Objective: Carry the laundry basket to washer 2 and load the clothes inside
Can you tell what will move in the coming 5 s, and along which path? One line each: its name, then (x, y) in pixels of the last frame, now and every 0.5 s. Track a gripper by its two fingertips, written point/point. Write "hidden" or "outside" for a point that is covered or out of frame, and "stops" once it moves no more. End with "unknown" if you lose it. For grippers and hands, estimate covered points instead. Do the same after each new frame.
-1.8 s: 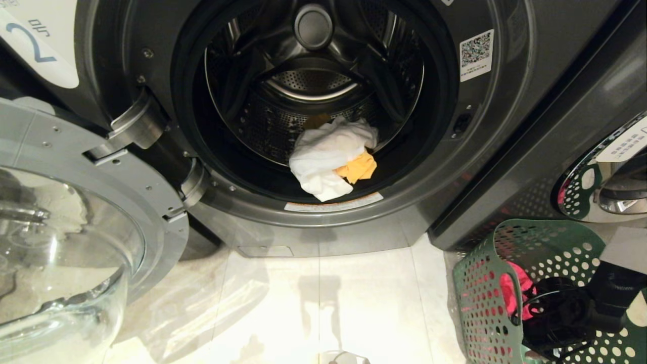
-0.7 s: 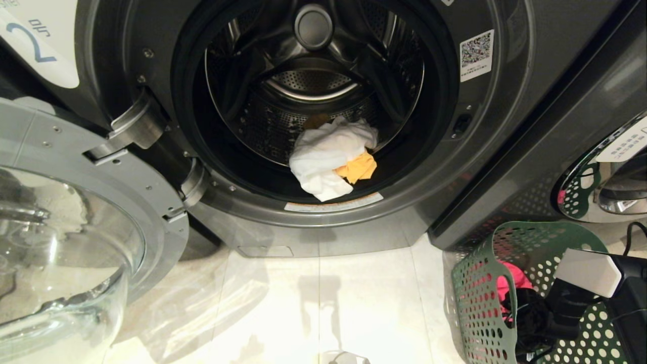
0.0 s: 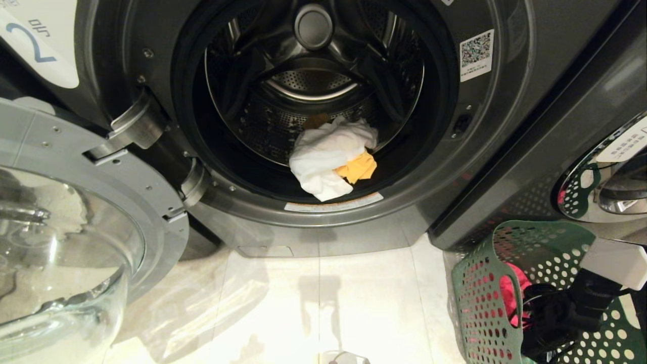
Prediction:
red shirt: (514, 301) (517, 312) (531, 322) (567, 305) (576, 297) (576, 262) (572, 231) (561, 171) (563, 172) (528, 157) (478, 130)
right gripper: (519, 313)/(523, 305) (531, 319)/(534, 311) (562, 313)/(565, 305) (617, 295)/(620, 286) outside outside outside outside outside outside outside

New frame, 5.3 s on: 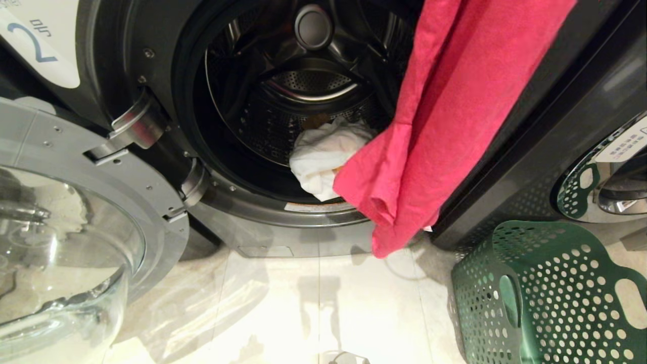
red shirt: (445, 111) (426, 114) (406, 116) (384, 119) (366, 135) (342, 166) (332, 173) (331, 197) (332, 211) (333, 217) (333, 207)
right gripper: outside outside outside outside (416, 27)/(423, 24) (348, 103)/(356, 95) (326, 88)/(332, 81) (316, 111)/(322, 104) (320, 133)/(326, 127) (327, 147)/(333, 141) (326, 127)/(334, 121)

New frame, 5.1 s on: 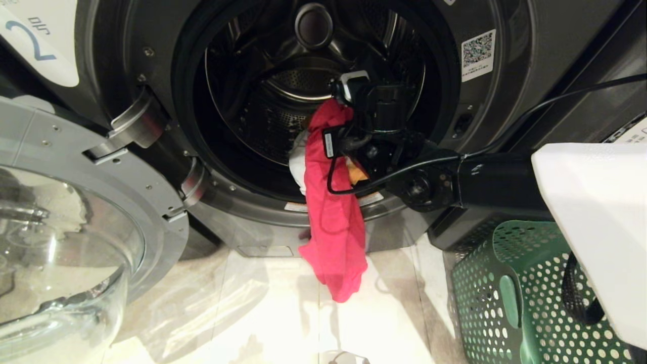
right gripper: (326, 124)/(334, 118) (324, 125)/(350, 111) (331, 171)/(357, 150) (341, 229)/(361, 201) (330, 254)/(353, 233) (321, 257)/(347, 243) (314, 248)/(343, 237) (312, 242)/(338, 234) (315, 238)/(333, 232) (318, 235)/(328, 231) (314, 206)/(322, 202)

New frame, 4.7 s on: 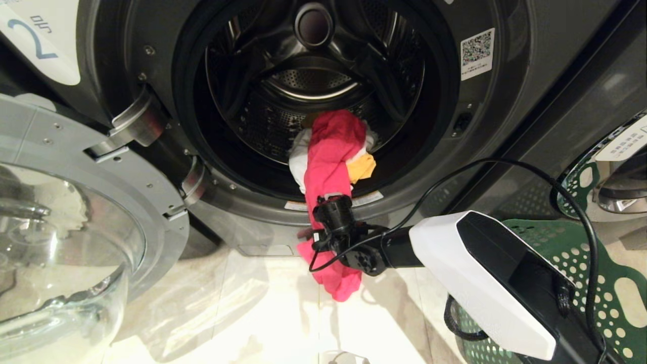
red shirt: (332, 200) (330, 199) (328, 198) (322, 176) (324, 152) (325, 147) (325, 157) (325, 167) stops
right gripper: (319, 234)/(327, 231) (312, 192)/(319, 188) (304, 151)/(311, 146) (303, 118)/(310, 113) (314, 100)/(321, 96) (319, 101)/(326, 97) (318, 116)/(325, 112) (316, 131)/(323, 127) (316, 142)/(329, 133) (317, 148)/(340, 132) (317, 154)/(348, 132)

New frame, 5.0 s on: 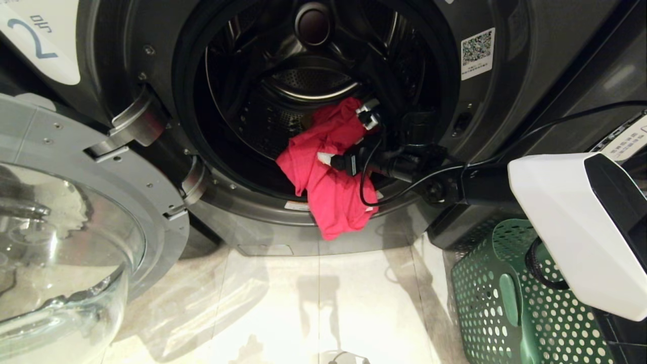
right gripper: (317, 154)/(348, 132) (302, 159)/(333, 144) (293, 151)/(333, 133) (295, 152)/(332, 134) (297, 153)/(332, 135) (298, 152)/(332, 134) (303, 134)/(337, 119) (305, 130)/(340, 116) (320, 183)/(349, 159) (337, 219)/(357, 187) (332, 228)/(353, 200)

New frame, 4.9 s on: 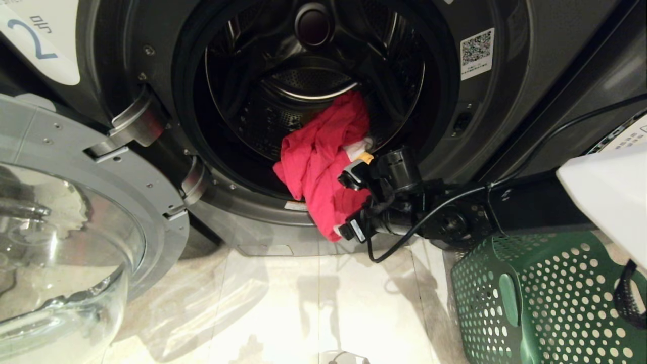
red shirt: (327, 166) (325, 165) (323, 162) (323, 159) (325, 155) (326, 145) (319, 136) (305, 128) (309, 136) (311, 146) (314, 144)
right gripper: (334, 229)/(354, 200) (324, 223)/(345, 202) (323, 219)/(338, 209) (328, 212)/(337, 205) (334, 201)/(340, 196) (335, 175)/(341, 168) (326, 155)/(332, 149) (321, 125)/(331, 117) (312, 118)/(337, 106) (315, 140)/(347, 122) (343, 173)/(380, 148)

